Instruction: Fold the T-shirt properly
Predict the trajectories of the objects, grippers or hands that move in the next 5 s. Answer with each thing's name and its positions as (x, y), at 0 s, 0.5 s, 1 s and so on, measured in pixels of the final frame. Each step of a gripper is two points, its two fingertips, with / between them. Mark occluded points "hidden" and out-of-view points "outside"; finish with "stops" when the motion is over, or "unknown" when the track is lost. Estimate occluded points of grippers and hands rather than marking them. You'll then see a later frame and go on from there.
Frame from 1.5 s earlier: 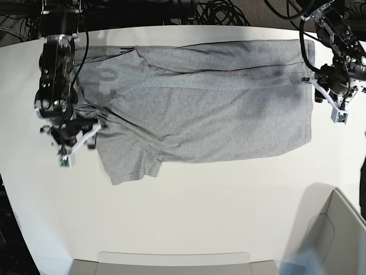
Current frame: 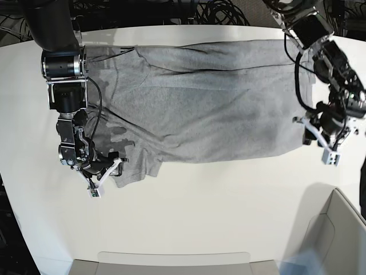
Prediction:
grey T-shirt: (191, 104) (191, 104) (191, 104) (191, 104) (190, 104) (190, 103) (190, 101) (189, 95) (188, 91) (186, 86) (185, 81)
robot's left gripper: (309, 144)/(297, 139) (308, 147)/(297, 144) (297, 139)/(287, 135) (293, 138)/(292, 138) (298, 138)/(297, 138) (296, 135)/(295, 135) (300, 137)/(299, 136) (298, 123)/(297, 122) (301, 112)/(300, 111) (306, 100)/(305, 100) (305, 88)/(304, 87)
robot's right gripper: (115, 167)/(102, 167) (114, 167)/(102, 167) (114, 167)/(102, 167) (107, 166)/(106, 166) (108, 165)/(108, 165) (99, 176)/(98, 176) (93, 178)/(93, 178) (81, 164)/(81, 164) (76, 148)/(75, 148) (58, 136)/(57, 136) (60, 116)/(59, 116)

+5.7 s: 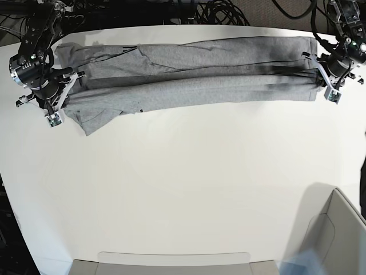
grey T-shirt: (184, 77) (184, 76) (183, 76) (183, 76) (183, 76) (182, 76) (177, 78) (180, 83) (194, 91) (200, 92) (203, 91)
robot's left gripper: (311, 79)/(310, 78) (301, 60)/(300, 60) (316, 69)/(304, 63) (331, 73)/(316, 70) (316, 74)/(301, 71) (314, 59)/(300, 57) (272, 75)/(261, 71) (272, 85)/(269, 85) (313, 96)/(311, 97) (321, 97)/(319, 98) (324, 95)/(322, 95)
robot's right gripper: (54, 103)/(54, 103) (55, 91)/(55, 91) (56, 88)/(53, 89) (58, 86)/(53, 87) (62, 84)/(58, 85) (65, 84)/(61, 86) (65, 84)/(61, 85) (65, 84)/(60, 85) (65, 84)/(61, 85) (70, 83)/(66, 85) (79, 84)/(75, 85)

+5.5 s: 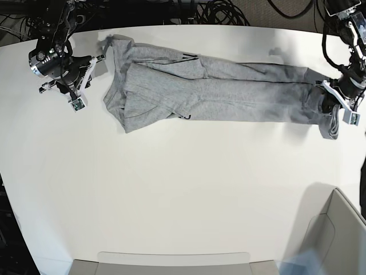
grey T-shirt: (206, 89) (198, 88) (191, 87) (188, 87) stops
robot's left gripper: (317, 106)/(315, 104) (278, 100)/(276, 98) (236, 91)/(234, 90) (234, 87)/(229, 85) (225, 85)/(218, 81) (234, 85)/(218, 79) (225, 97)/(212, 91) (253, 109)/(253, 109) (257, 91)/(257, 91) (243, 85)/(243, 85) (238, 83)/(238, 83)
robot's right gripper: (79, 84)/(75, 85) (79, 84)/(74, 85) (78, 84)/(74, 85) (78, 83)/(74, 85) (78, 84)/(74, 85) (78, 82)/(74, 84) (78, 81)/(74, 82) (78, 82)/(74, 84) (85, 93)/(69, 96) (114, 91)/(100, 91) (111, 79)/(101, 76)

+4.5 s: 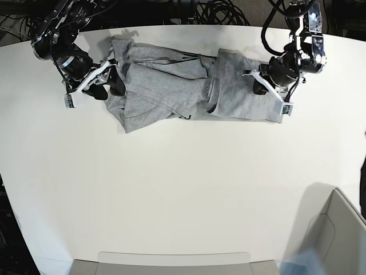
grey T-shirt: (188, 86) (188, 86) (188, 86) (189, 87) (188, 86) (181, 92) (175, 98) (173, 103) (178, 103) (182, 105) (183, 107)
robot's left gripper: (243, 85)/(243, 85) (238, 83)/(238, 83) (238, 83)/(238, 83) (238, 80)/(238, 80) (239, 80)/(238, 80) (246, 85)/(246, 85) (260, 89)/(260, 89) (263, 79)/(263, 79) stops
robot's right gripper: (114, 91)/(100, 91) (111, 79)/(101, 76) (126, 82)/(116, 81) (137, 88)/(126, 86) (128, 86)/(126, 86) (74, 116)/(72, 115) (112, 128)/(109, 127) (166, 120)/(164, 120) (187, 119)/(184, 119) (223, 120)/(208, 122) (254, 124)/(240, 131)

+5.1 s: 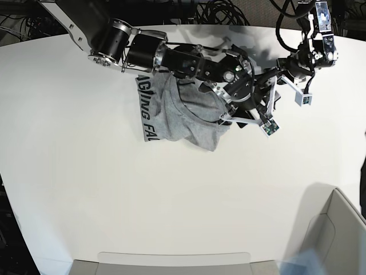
grey T-shirt: (184, 107) (185, 106) (185, 106) (188, 106) (189, 106) (189, 106) (188, 112) (189, 116) (191, 117) (191, 118) (198, 119)
robot's left gripper: (265, 79)/(265, 79) (265, 79)/(265, 79) (264, 79)/(264, 79) (264, 76)/(264, 76) (264, 77)/(264, 77) (264, 76)/(264, 76) (264, 77)/(264, 77) (264, 78)/(264, 78) (265, 79)/(265, 79) (216, 100)/(215, 100) (204, 82)/(204, 82)
robot's right gripper: (263, 120)/(249, 127) (211, 76)/(196, 81) (203, 104)/(188, 106) (213, 121)/(197, 124) (180, 130)/(165, 131) (178, 136)/(171, 137) (179, 152)/(178, 152) (194, 158)/(194, 159) (229, 140)/(214, 148) (134, 159)/(117, 160) (138, 130)/(124, 135)

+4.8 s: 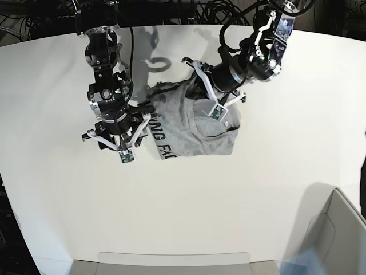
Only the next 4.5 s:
grey T-shirt: (192, 119) (208, 120) (214, 125) (220, 130) (221, 131) (222, 132) (234, 139) (256, 150) (288, 146) (288, 145)
robot's left gripper: (184, 83)/(184, 83) (229, 100)/(229, 100) (237, 155)/(237, 155) (240, 164)/(240, 164) (234, 115)/(234, 115) (232, 134)/(232, 134) (194, 114)/(194, 114) (242, 119)/(242, 119) (273, 146)/(272, 146) (272, 82)/(272, 82)
robot's right gripper: (126, 143)/(110, 146) (163, 112)/(150, 120) (191, 86)/(180, 97) (175, 110)/(161, 120) (195, 125)/(183, 134) (186, 145)/(171, 152) (114, 125)/(99, 126) (114, 116)/(99, 117) (142, 126)/(125, 129) (149, 63)/(132, 67)

